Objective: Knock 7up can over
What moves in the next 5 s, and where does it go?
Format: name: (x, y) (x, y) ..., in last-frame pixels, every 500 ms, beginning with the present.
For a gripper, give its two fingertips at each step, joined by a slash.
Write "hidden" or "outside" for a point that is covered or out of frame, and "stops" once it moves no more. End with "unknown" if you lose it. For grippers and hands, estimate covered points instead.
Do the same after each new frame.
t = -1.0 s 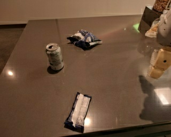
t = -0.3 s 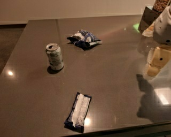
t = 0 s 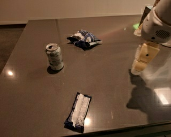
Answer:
7up can: (55, 57) (55, 57) (55, 57) (55, 57) (55, 57) (55, 57) (55, 57) (55, 57) (55, 57) (59, 54) (68, 48)
robot gripper: (135, 73)/(137, 56) (116, 69)/(118, 54) (96, 66)/(99, 51) (80, 63)/(83, 49) (69, 62)/(72, 49) (61, 63)/(64, 50) (53, 64)/(56, 50) (50, 62)/(52, 49) (48, 59)/(48, 48) (52, 55)/(52, 45) (60, 49)/(60, 39)

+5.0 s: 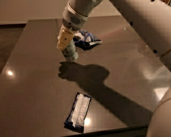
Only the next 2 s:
7up can: (68, 48) (79, 47) (85, 48) (87, 53) (90, 57)
robot gripper: (60, 49)/(60, 39) (70, 50)/(69, 40) (76, 53)/(75, 43) (79, 58)/(78, 47) (80, 63)/(79, 51)

